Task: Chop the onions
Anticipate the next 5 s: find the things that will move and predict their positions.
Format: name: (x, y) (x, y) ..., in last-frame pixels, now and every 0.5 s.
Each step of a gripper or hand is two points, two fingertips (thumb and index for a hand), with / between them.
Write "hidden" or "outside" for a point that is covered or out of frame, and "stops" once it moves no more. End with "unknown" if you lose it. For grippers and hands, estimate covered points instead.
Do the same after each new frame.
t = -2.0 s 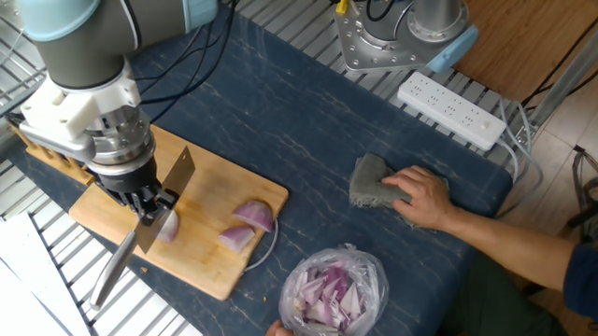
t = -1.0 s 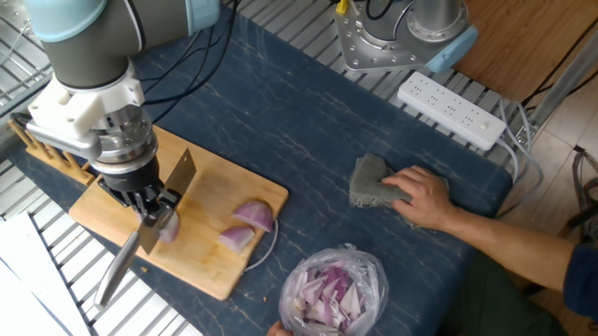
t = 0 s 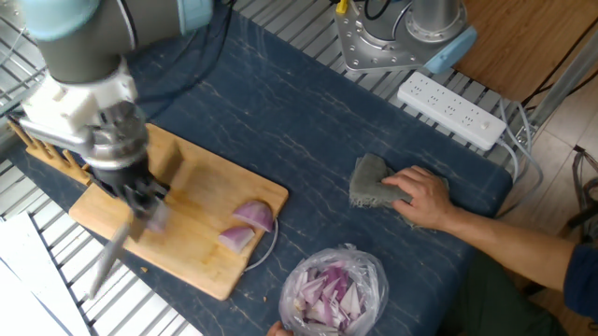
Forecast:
steel cleaver: (144, 213) (146, 206) (149, 203) (153, 204) (157, 205) (159, 206) (160, 208) (160, 210) (159, 210) (151, 205) (145, 201)
gripper: (146, 216)/(145, 216) (142, 202)/(141, 202) (148, 201)/(147, 200) (153, 201)/(152, 201) (159, 201)/(158, 201) (159, 203)/(158, 202) (160, 204)/(159, 204) (161, 206)/(160, 206) (161, 209)/(160, 209) (157, 214)/(156, 214) (145, 188)/(144, 188)

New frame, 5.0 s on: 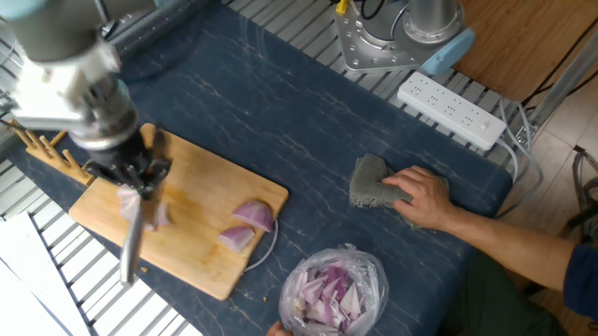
steel cleaver: (145, 201) (132, 168) (122, 166) (113, 165) (99, 163) (89, 162) (84, 161) (83, 161) (84, 162) stops
hand on the left: (292, 333)/(279, 322) (291, 333)/(279, 322) (288, 334)/(275, 323) (256, 291)/(234, 278) (203, 219)/(167, 204) (146, 180)/(108, 163) (83, 191)/(62, 172) (81, 186)/(52, 169) (107, 222)/(73, 216) (291, 216)/(262, 202) (400, 201)/(377, 181)
gripper: (147, 195)/(146, 195) (134, 166)/(133, 166) (123, 164)/(122, 163) (118, 169)/(117, 168) (104, 168)/(103, 167) (90, 160)/(89, 160) (86, 159)/(85, 159) (83, 157)/(82, 157) (84, 158)/(83, 158) (85, 159)/(84, 159) (86, 162)/(85, 162)

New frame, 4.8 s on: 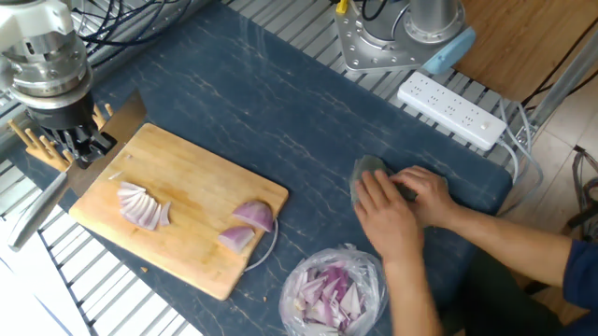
steel cleaver: (87, 163) (81, 164) (58, 143) (40, 125) (45, 118) (54, 124) (63, 130) (69, 134) (72, 140) stops
hand on the left: (404, 194)/(379, 171) (397, 209)/(376, 191) (398, 211)/(378, 193) stops
gripper: (86, 160)/(85, 160) (86, 165)/(85, 164) (58, 151)/(57, 151) (34, 126)/(33, 126) (40, 116)/(39, 116) (48, 120)/(47, 119) (59, 128)/(58, 128) (66, 137)/(65, 136) (69, 141)/(69, 141) (70, 146)/(70, 146) (73, 148)/(72, 148)

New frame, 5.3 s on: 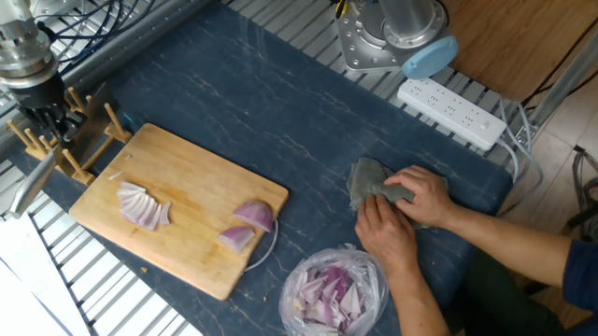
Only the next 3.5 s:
hand on the left: (397, 211)/(380, 195) (397, 211)/(380, 195) (397, 211)/(380, 195) (397, 211)/(380, 195) (397, 211)/(380, 195) (398, 211)/(381, 195) (370, 215)/(349, 199) (247, 230)/(207, 217)
gripper: (78, 150)/(60, 143) (79, 150)/(50, 141) (85, 150)/(49, 140) (92, 147)/(50, 139) (95, 143)/(54, 135) (96, 141)/(54, 134) (90, 132)/(49, 124) (64, 124)/(64, 124)

